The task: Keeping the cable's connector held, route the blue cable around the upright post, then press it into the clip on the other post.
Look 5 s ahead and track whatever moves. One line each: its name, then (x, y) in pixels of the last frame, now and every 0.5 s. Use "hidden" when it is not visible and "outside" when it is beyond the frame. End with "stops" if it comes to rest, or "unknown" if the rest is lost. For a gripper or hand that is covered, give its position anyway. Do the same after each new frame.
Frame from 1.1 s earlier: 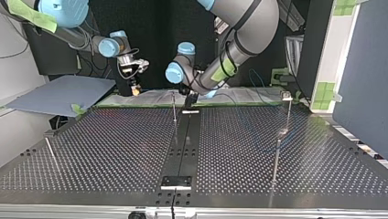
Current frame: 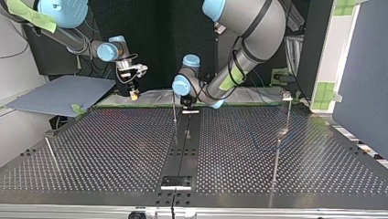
robot's left gripper: (185, 107) (183, 107) (181, 106) (183, 107) (187, 112) (186, 113) (186, 110) (184, 101) (181, 96) (176, 91) (177, 92)
robot's right gripper: (135, 96) (136, 97) (136, 97) (133, 101) (132, 105) stops

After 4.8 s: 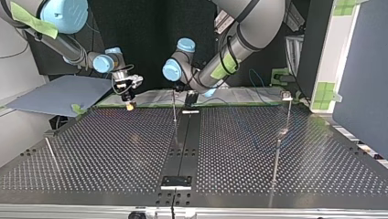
robot's left gripper: (177, 92) (177, 92) (177, 92) (171, 89) (169, 81) (179, 74) (190, 70) (199, 62) (201, 51) stops

